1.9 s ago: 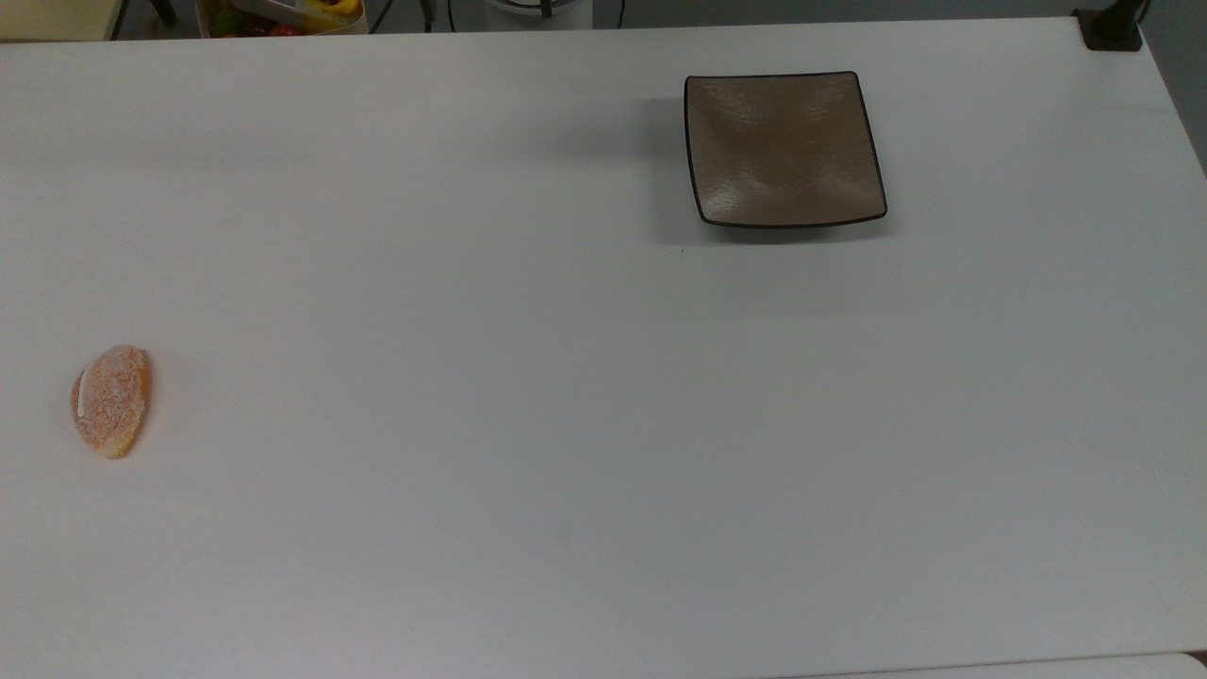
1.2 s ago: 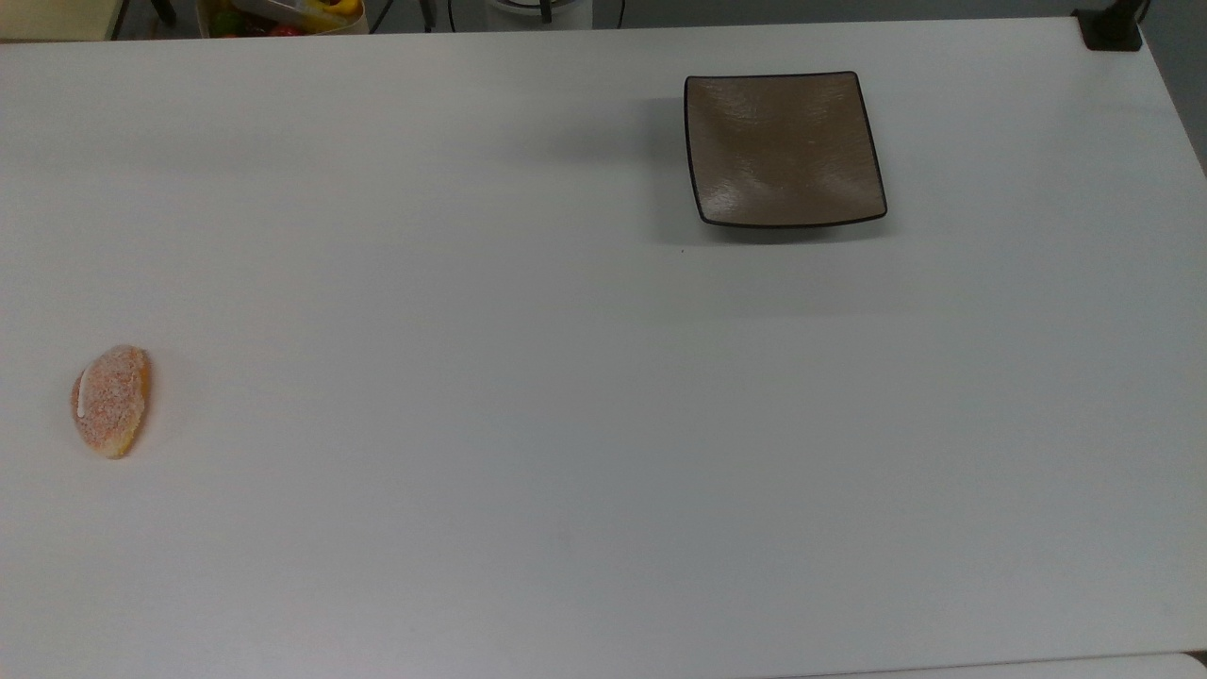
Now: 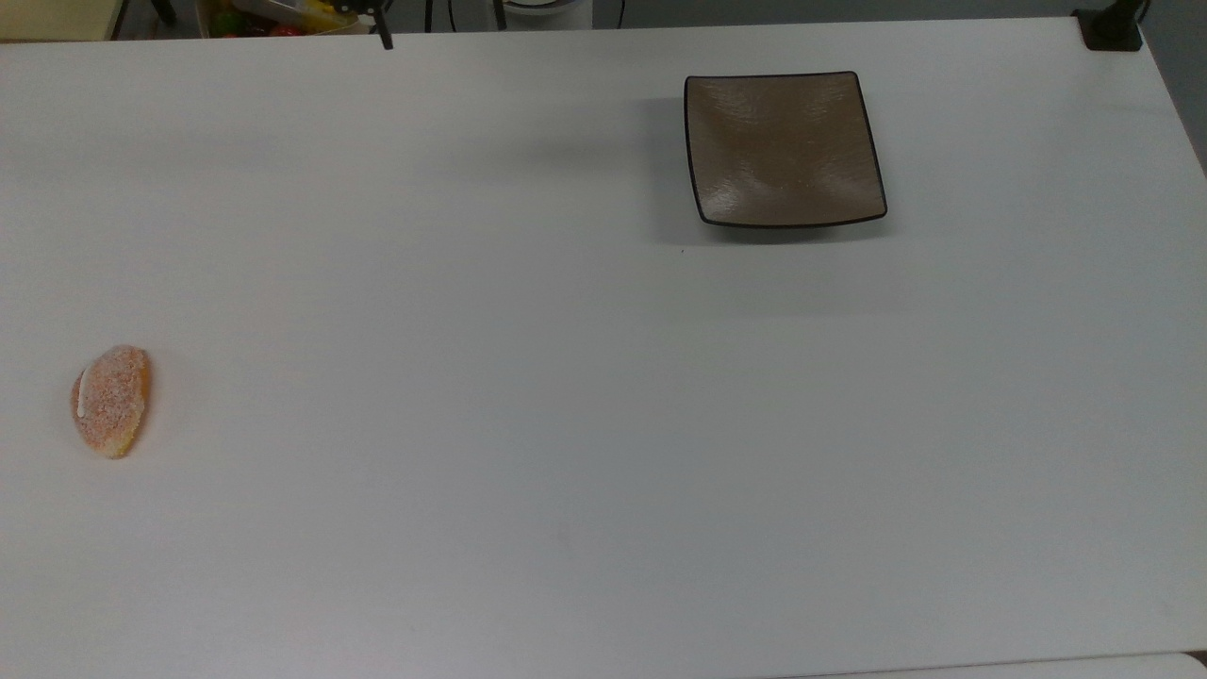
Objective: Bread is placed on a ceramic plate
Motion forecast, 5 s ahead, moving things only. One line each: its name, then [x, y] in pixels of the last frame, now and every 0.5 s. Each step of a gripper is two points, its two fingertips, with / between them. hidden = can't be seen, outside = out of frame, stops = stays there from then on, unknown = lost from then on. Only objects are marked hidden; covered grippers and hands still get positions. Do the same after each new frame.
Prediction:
oval sugared bread roll: [111, 400] [111, 400] [111, 400] [111, 400] [111, 400] [111, 400] [111, 400] [113, 405] [103, 388] [127, 330] [257, 182]
gripper: [392, 42]/[494, 25] [280, 110]/[388, 107] [148, 188]/[259, 197] [67, 294]/[171, 312] [68, 353]/[162, 372] [60, 375]/[149, 397] [72, 384]/[156, 406] [89, 396]/[139, 408] [87, 398]/[122, 407] [93, 336]/[133, 343] [230, 160]/[274, 160]

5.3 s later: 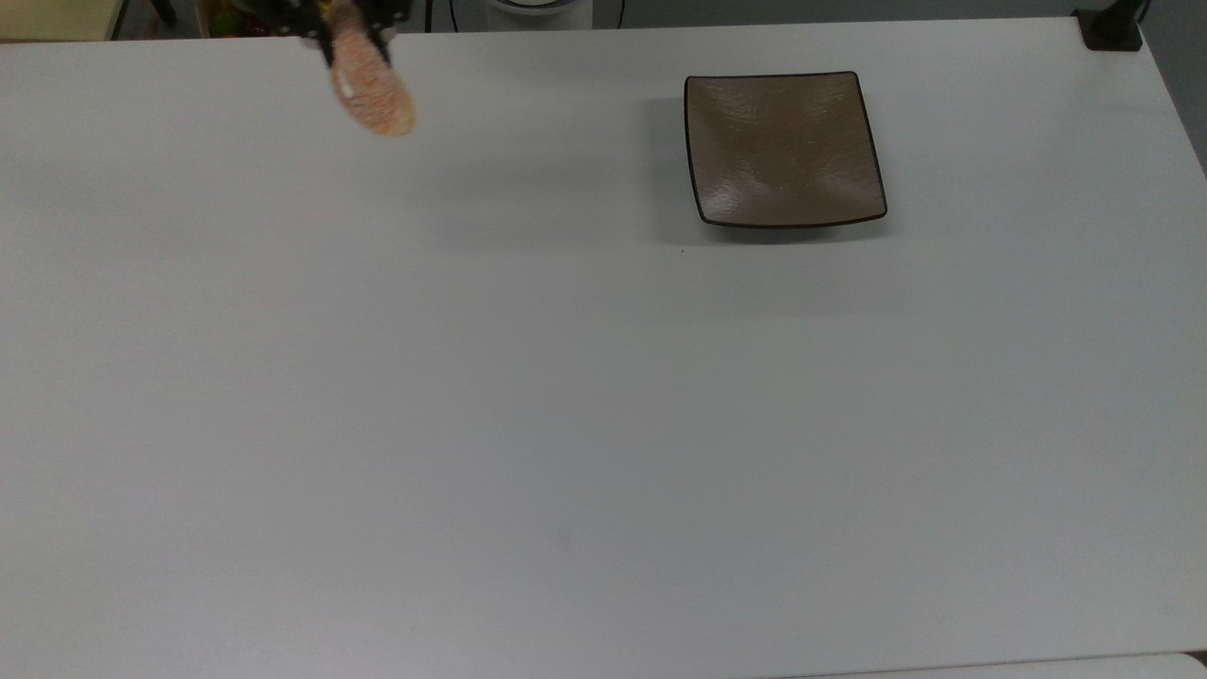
oval sugared bread roll: [370, 77] [566, 62] [729, 58] [774, 93] [774, 144] [773, 160] stops
gripper: [337, 72]/[381, 67] [557, 52]/[599, 45] [717, 36]/[756, 29] [758, 87]/[791, 87] [757, 137]/[788, 140] [756, 150]/[789, 155] [742, 142]/[809, 152] [751, 135]/[825, 148] [708, 55]/[800, 85] outside/[680, 30] [475, 5]/[578, 14]

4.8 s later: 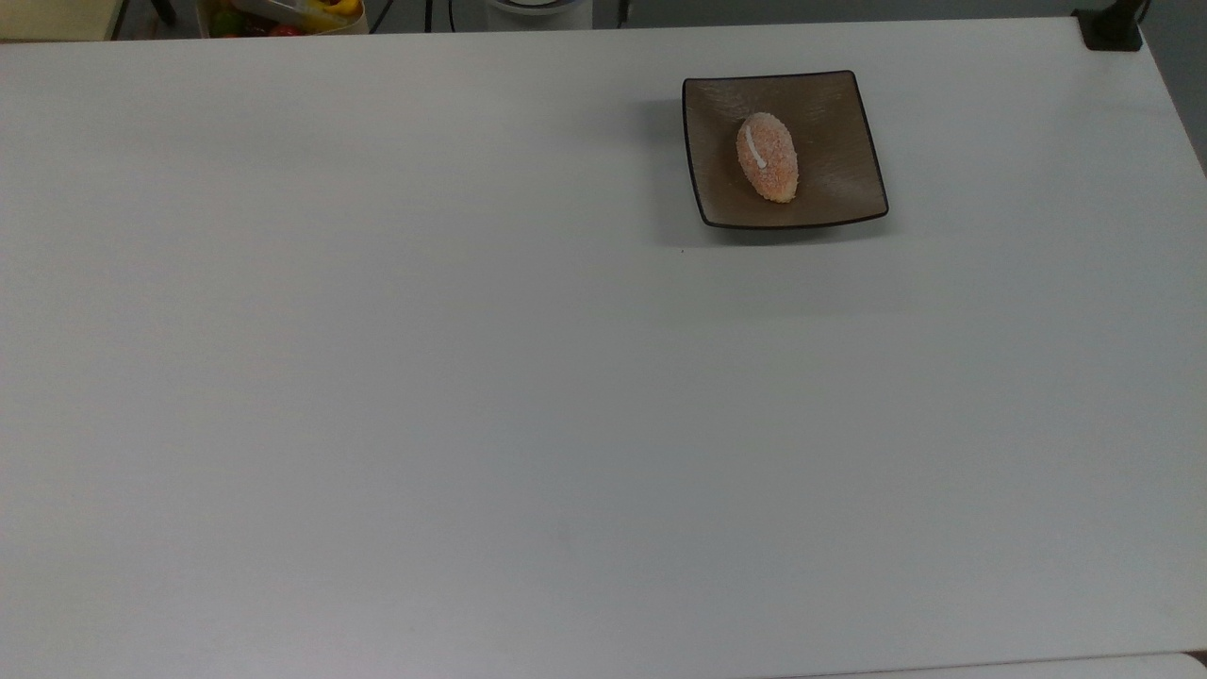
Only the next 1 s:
gripper: outside/[615, 15] [454, 20]/[558, 11] [445, 35]/[548, 23]

